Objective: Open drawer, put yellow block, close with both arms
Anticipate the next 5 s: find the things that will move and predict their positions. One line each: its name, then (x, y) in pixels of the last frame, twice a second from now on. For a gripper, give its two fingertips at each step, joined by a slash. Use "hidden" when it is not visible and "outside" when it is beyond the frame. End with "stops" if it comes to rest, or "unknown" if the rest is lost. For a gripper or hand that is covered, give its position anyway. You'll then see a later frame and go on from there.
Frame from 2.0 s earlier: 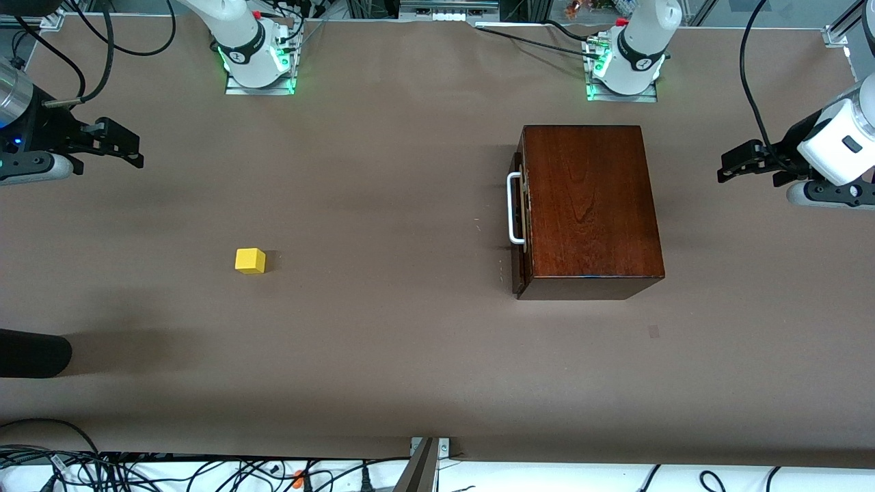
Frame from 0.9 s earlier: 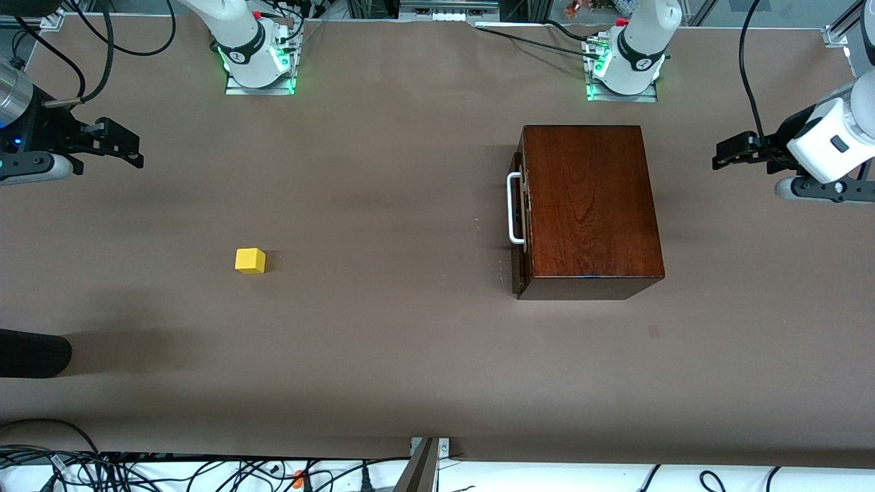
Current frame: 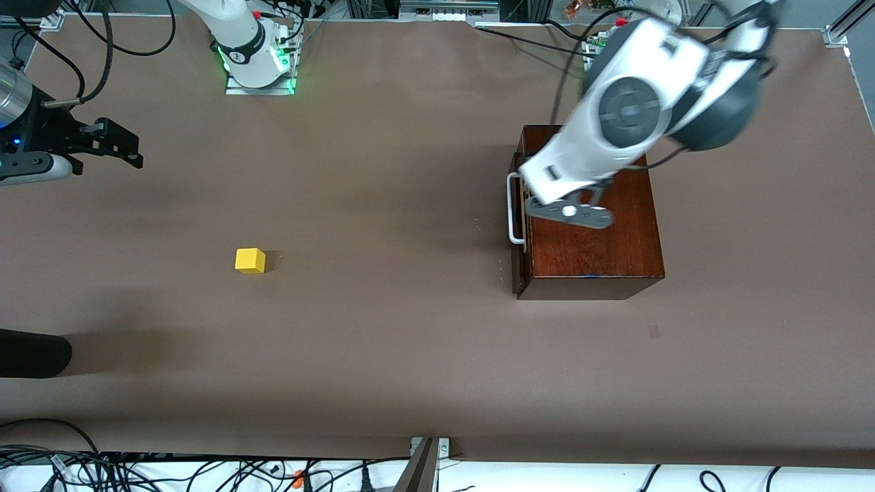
wooden drawer with white handle: (573, 209) (573, 209) (573, 209) (573, 209) (573, 209) (565, 209) (554, 209) (541, 209) (531, 209) stops
robot's left gripper: (530, 176)/(577, 185) (480, 199)/(523, 203) (478, 213)/(518, 214) (478, 217)/(516, 217) (473, 221)/(511, 219) (464, 222)/(502, 219) (449, 222)/(487, 220) (435, 221)/(473, 219) (430, 218)/(468, 217) (426, 206)/(466, 204) (471, 194)/(518, 198)
robot's right gripper: (84, 169)/(138, 163) (83, 169)/(138, 163) (83, 169)/(138, 163) (83, 169)/(138, 163) (83, 169)/(138, 163) (83, 169)/(138, 164) (82, 169)/(137, 164) (81, 169)/(136, 164) (81, 169)/(136, 164) (81, 170)/(136, 165) (114, 193)/(164, 188)

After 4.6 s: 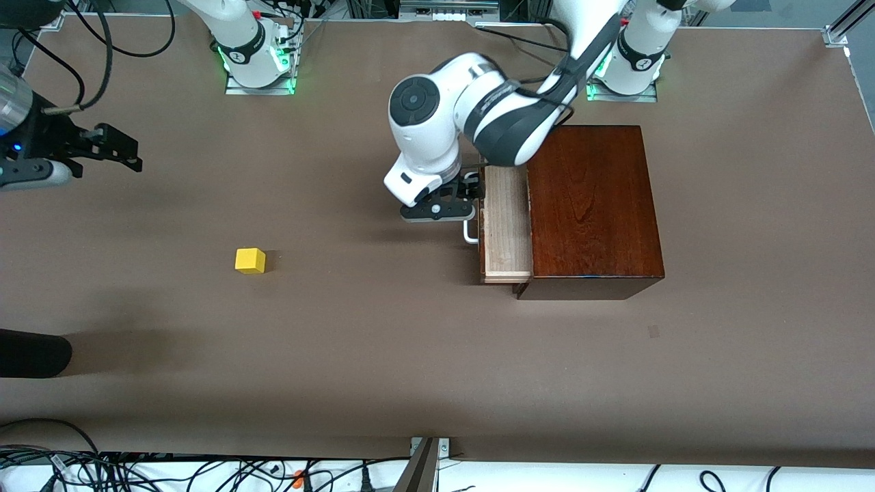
yellow block: (250, 260) (250, 260) (250, 260) (250, 260) (250, 260) (249, 261) (249, 264) (285, 249) (366, 215) (461, 170) (494, 175)
robot's left gripper: (428, 203)/(469, 202) (492, 194)/(540, 200) (611, 212)/(662, 224) (678, 211)/(731, 225) (699, 183)/(753, 193) (697, 166)/(749, 176) stops
robot's right gripper: (83, 172)/(137, 167) (122, 198)/(171, 193) (179, 234)/(220, 230) (208, 245)/(244, 245) (225, 253)/(260, 253) (231, 256)/(261, 256) (237, 259)/(257, 258) (261, 250)/(283, 243) (349, 214)/(369, 198) (454, 179)/(463, 158) (488, 187)/(489, 166)

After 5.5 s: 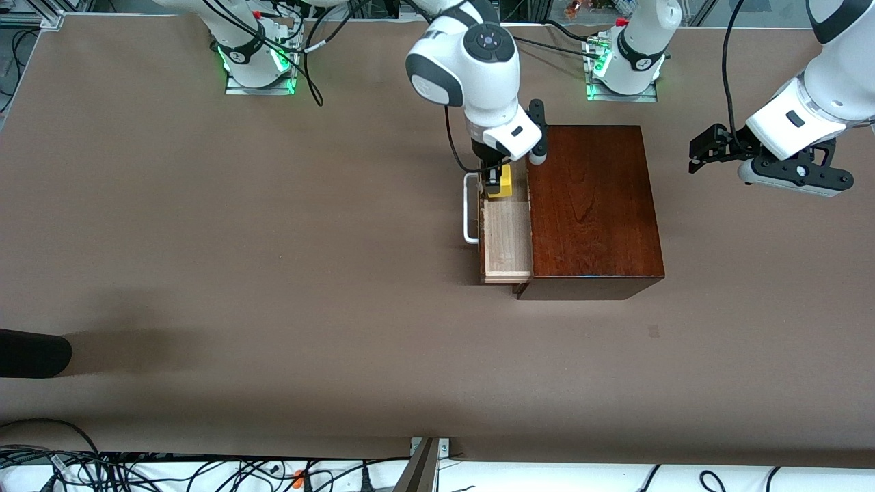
robot's left gripper: (693, 168)/(745, 178) (692, 168)/(745, 178) (692, 168)/(744, 178) (691, 168)/(744, 178) (691, 168)/(744, 178) (691, 168)/(744, 179) (685, 167)/(738, 179) (635, 160)/(684, 178) (557, 169)/(591, 203) (464, 190)/(475, 232) (427, 191)/(422, 228)
robot's right gripper: (493, 193)/(493, 172) (493, 197)/(492, 177) (494, 200)/(493, 180) (495, 201)/(494, 181) (493, 206)/(491, 179) (494, 198)/(492, 163) (432, 219)/(444, 177) (265, 260)/(302, 216) (154, 237)/(203, 205) (109, 172)/(161, 155) (101, 159)/(154, 151)

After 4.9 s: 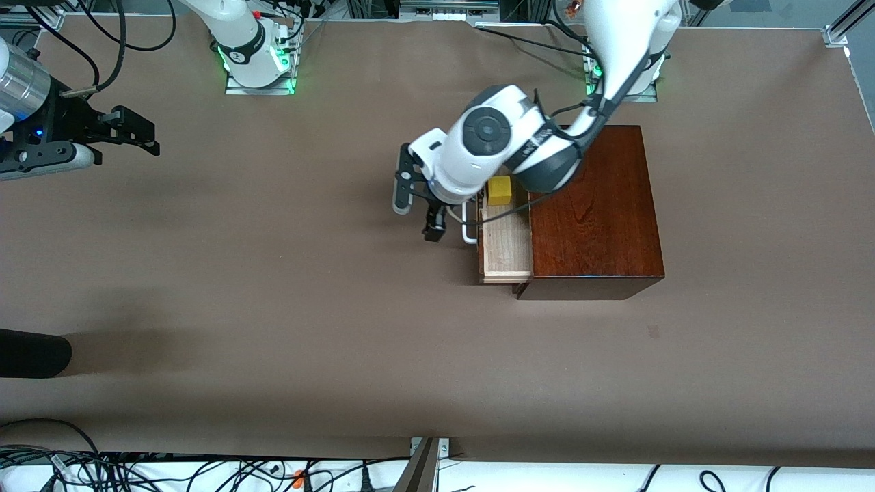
wooden drawer with white handle: (529, 209) (529, 209) (531, 209) (539, 209) (567, 209) stops
robot's left gripper: (431, 194)/(428, 232) (444, 196)/(435, 232) (459, 199)/(450, 235) (467, 201)/(463, 237) (502, 205)/(502, 243) (505, 206)/(507, 244) (510, 168)/(535, 204) (604, 185)/(654, 205) (694, 173)/(749, 175) (704, 162)/(756, 164) (699, 165)/(751, 169)
robot's right gripper: (103, 159)/(155, 151) (91, 158)/(146, 152) (85, 164)/(141, 157) (86, 173)/(142, 167) stops

